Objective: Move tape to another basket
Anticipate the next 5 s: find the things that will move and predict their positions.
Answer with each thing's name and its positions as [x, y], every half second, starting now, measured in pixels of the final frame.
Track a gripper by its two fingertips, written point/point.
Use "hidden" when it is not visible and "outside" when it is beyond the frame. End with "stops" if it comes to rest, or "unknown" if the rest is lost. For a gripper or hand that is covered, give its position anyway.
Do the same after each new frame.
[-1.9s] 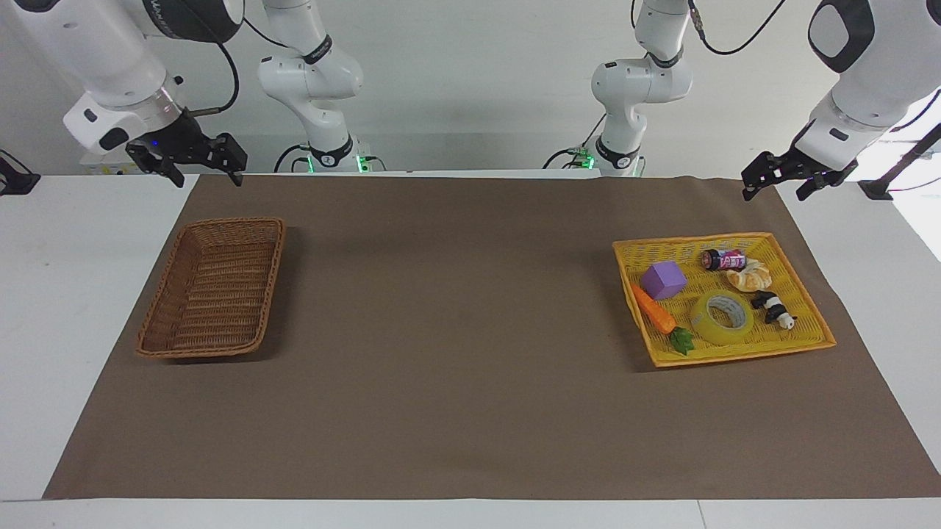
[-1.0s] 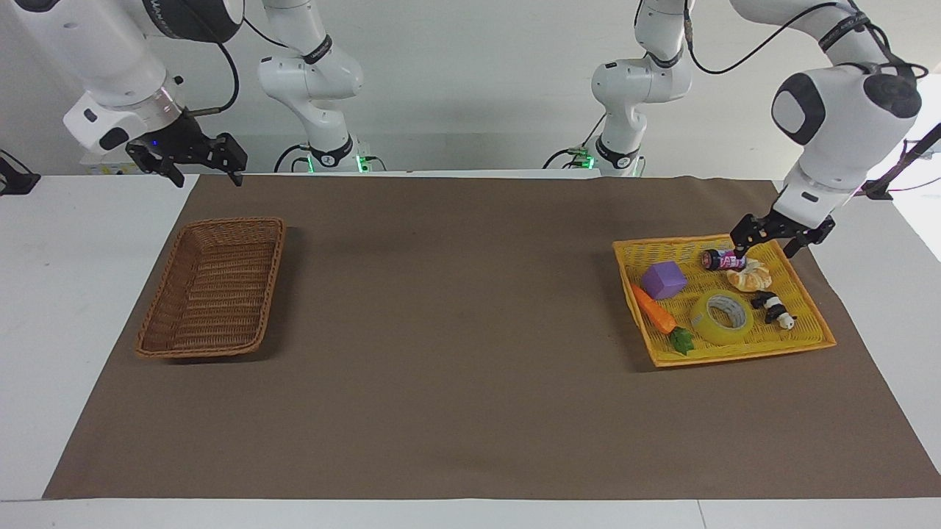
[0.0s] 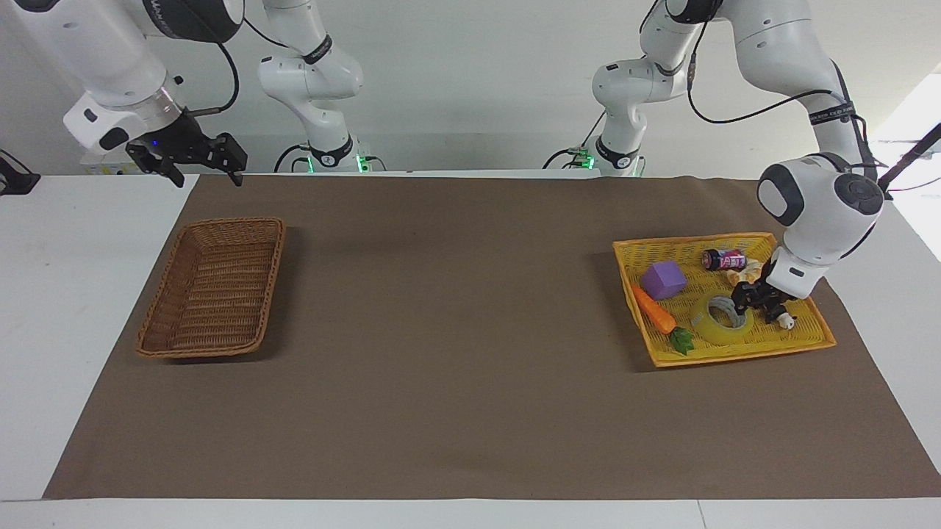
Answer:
yellow tape roll: [722, 316] [722, 316] [723, 318] [730, 316] [675, 293] [598, 272] [557, 264] [552, 262] [542, 257] [536, 254] [533, 253]
robot's left gripper: [741, 312]/[769, 308] [731, 324]/[752, 321] [731, 326]/[748, 323] [737, 322]/[746, 320] [717, 297]/[726, 295] [571, 267]/[581, 265] [572, 269]/[582, 267] [565, 268]/[575, 266] [552, 262]/[562, 261] stops
robot's right gripper: [183, 183]/[238, 182] [183, 183]/[238, 182] [183, 183]/[238, 182] [183, 183]/[238, 182] [183, 183]/[238, 182] [191, 184]/[244, 180] [291, 214]/[323, 193] [396, 245]/[412, 226] [472, 255]/[492, 240] [494, 248]/[514, 233] [501, 247]/[520, 233]

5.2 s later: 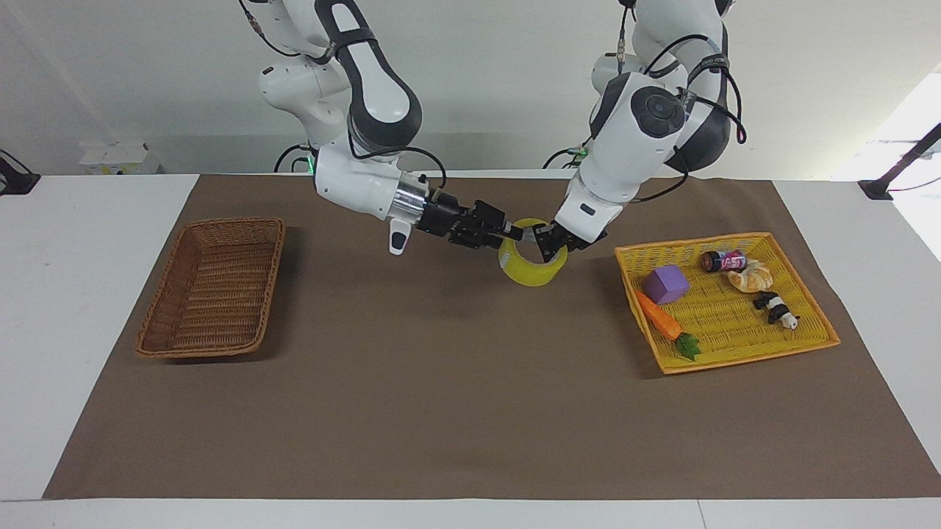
yellow tape roll: [532, 253] [534, 251] [527, 253] [434, 268] [256, 254] [224, 270] [236, 273] [236, 275] [228, 284] stops
robot's left gripper: [547, 259]/[557, 258] [548, 257]/[559, 256] [576, 232]/[617, 227] [689, 242]/[729, 232] [755, 241]/[787, 225] [765, 220]/[804, 203] [775, 211]/[816, 195] [772, 214]/[814, 199] [770, 209]/[816, 201] stops
robot's right gripper: [506, 246]/[521, 235] [510, 244]/[522, 235] [508, 244]/[520, 236] [418, 262]/[429, 252] [229, 244]/[236, 233] [201, 267]/[206, 257] [218, 270]/[224, 260] [219, 273]/[227, 260] [189, 288]/[213, 265] [163, 251]/[211, 233] [187, 191]/[241, 184]

